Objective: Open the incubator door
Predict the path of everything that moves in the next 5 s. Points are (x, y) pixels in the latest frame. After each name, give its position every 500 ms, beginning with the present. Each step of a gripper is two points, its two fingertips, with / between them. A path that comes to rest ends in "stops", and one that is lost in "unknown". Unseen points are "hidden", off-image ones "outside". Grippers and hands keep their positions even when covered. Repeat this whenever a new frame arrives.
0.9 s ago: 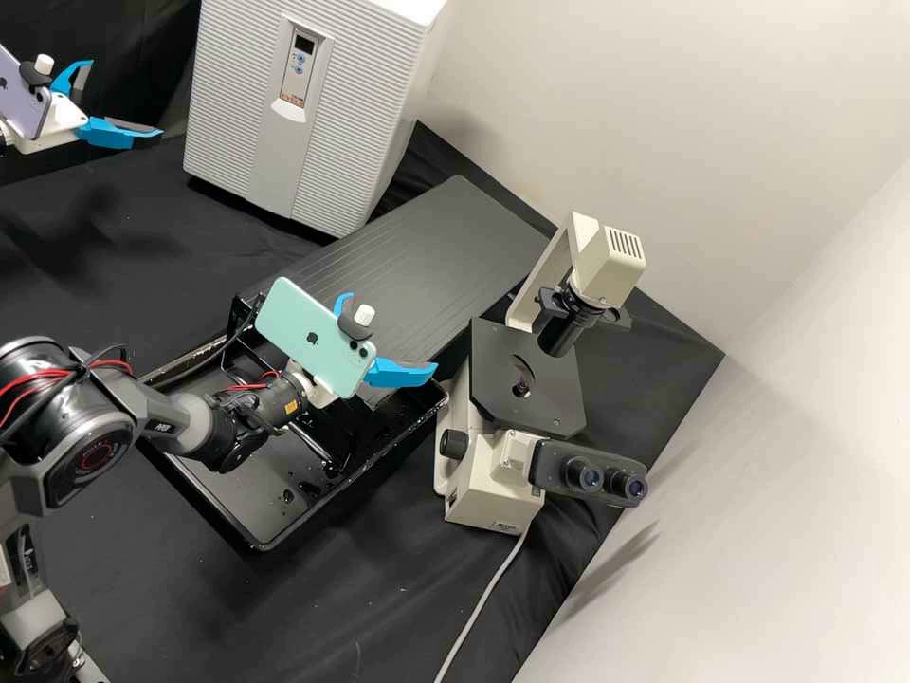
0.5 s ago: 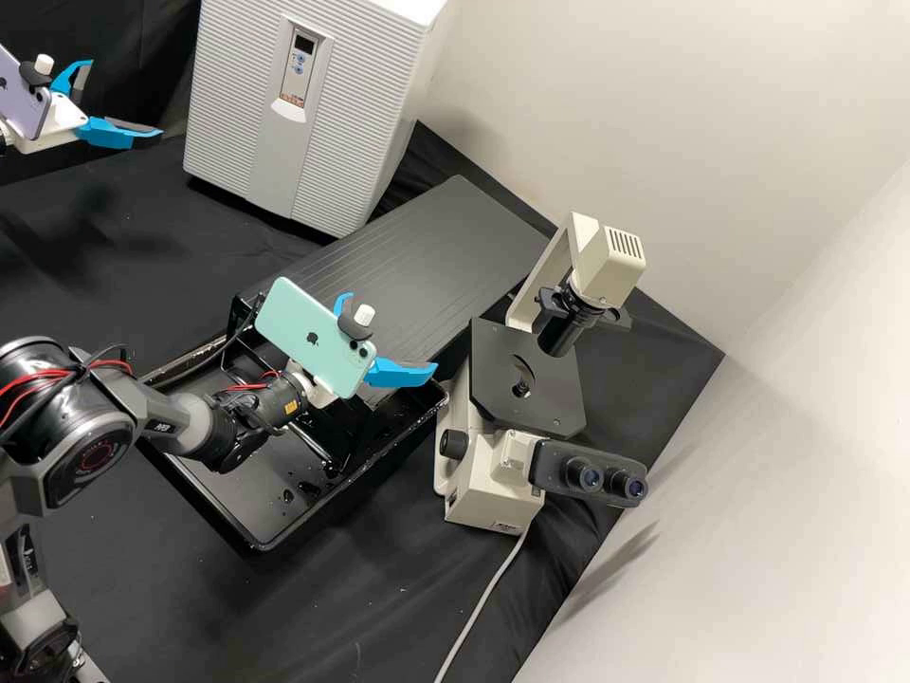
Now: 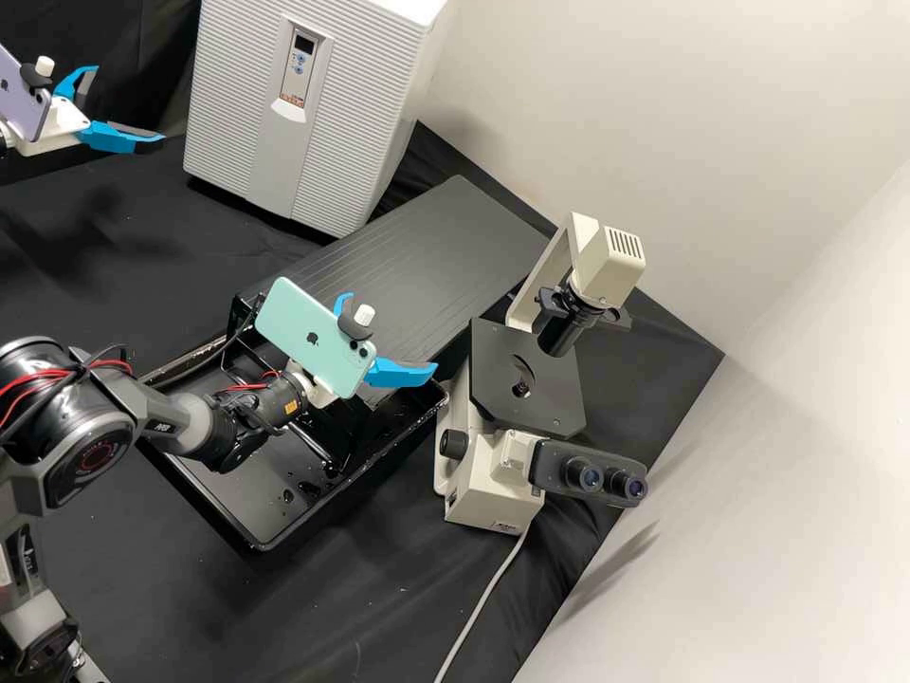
left gripper: (98, 67)/(165, 138) (101, 47)/(171, 114) (144, 31)/(203, 99) (188, 14)/(236, 84) (192, 30)/(241, 97) (195, 45)/(246, 110) (196, 48)/(245, 112) (191, 37)/(240, 101) (198, 44)/(250, 107) stops

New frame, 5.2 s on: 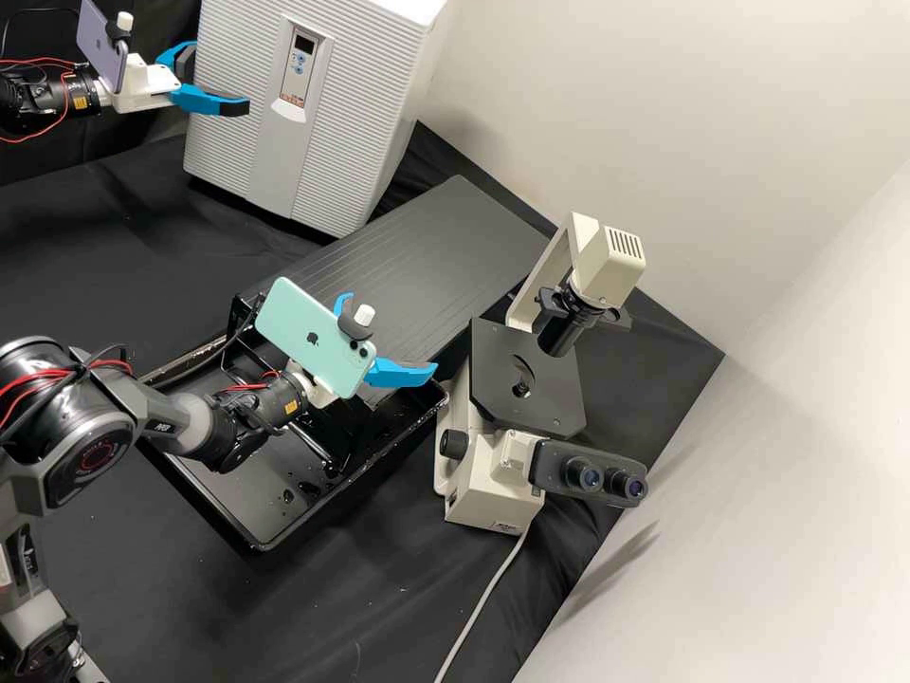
white ribbed incubator door: (297, 97) (297, 97) (297, 97) (297, 97) (297, 97) (297, 98) (294, 107) (295, 122) (311, 144) (323, 151) (330, 155)
left gripper: (198, 44)/(249, 107) (198, 44)/(248, 103) (198, 44)/(245, 94) (198, 44)/(239, 84) (198, 44)/(231, 75) (196, 47)/(225, 74) (188, 59)/(211, 84) (179, 81)/(194, 103) (176, 94)/(181, 112) (165, 74)/(173, 93) (158, 63)/(169, 81)

